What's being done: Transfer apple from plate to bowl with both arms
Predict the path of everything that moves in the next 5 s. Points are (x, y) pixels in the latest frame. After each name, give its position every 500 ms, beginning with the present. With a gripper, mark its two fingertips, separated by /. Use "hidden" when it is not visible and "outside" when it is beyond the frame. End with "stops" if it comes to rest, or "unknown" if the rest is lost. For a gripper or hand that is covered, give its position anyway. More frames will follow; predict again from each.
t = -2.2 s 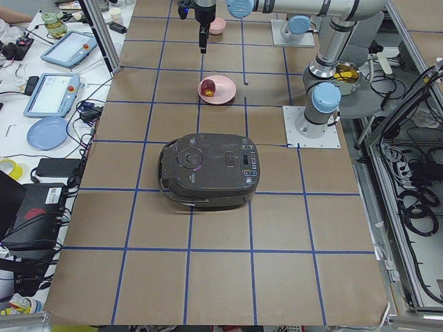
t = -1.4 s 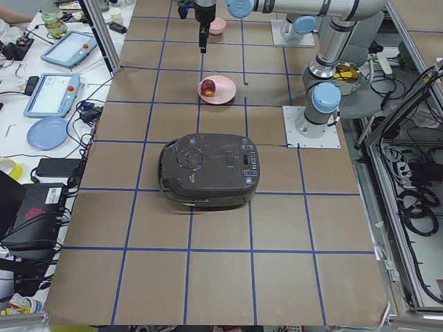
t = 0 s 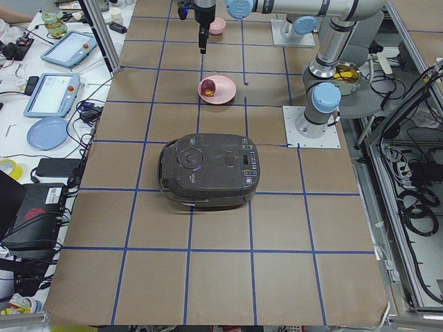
red apple: (208, 88) (208, 88) (208, 88) (208, 88) (208, 88) (208, 88) (208, 86) (207, 74) (206, 62) (206, 51) (206, 51)
robot's left gripper: (203, 55)/(206, 42) (203, 56)/(205, 42) (198, 65)/(200, 52) (200, 85)/(201, 72) (201, 92)/(202, 79) (207, 96)/(209, 84) (207, 94)/(208, 85) (201, 75)/(202, 66) (205, 62)/(206, 52) stops
robot's right gripper: outside outside outside outside outside (209, 15)/(209, 8) (212, 28)/(213, 21) (215, 29)/(215, 24) (216, 27)/(216, 27) (212, 31)/(212, 31) (213, 47)/(213, 46)

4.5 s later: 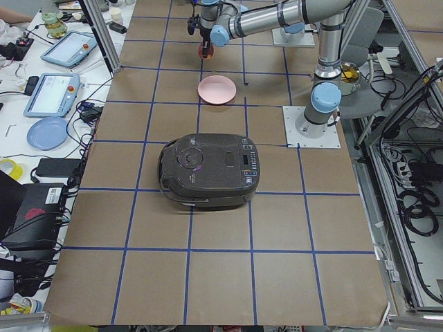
red apple: (206, 50) (206, 51) (206, 51) (207, 49) (208, 47) (209, 46) (213, 49) stops
robot's left gripper: (205, 59)/(206, 50) (204, 59)/(206, 50) (205, 60)/(207, 51) (206, 60)/(207, 51) (207, 57)/(206, 47) (211, 54)/(208, 45) (214, 56)/(212, 47) (216, 56)/(213, 45) (209, 53)/(209, 40) (207, 57)/(209, 43) (202, 57)/(206, 44)
robot's right gripper: (212, 30)/(212, 30) (212, 46)/(212, 45) (215, 50)/(215, 50) (212, 50)/(214, 43) (206, 30)/(206, 22) (204, 13)/(205, 5) outside outside outside outside outside

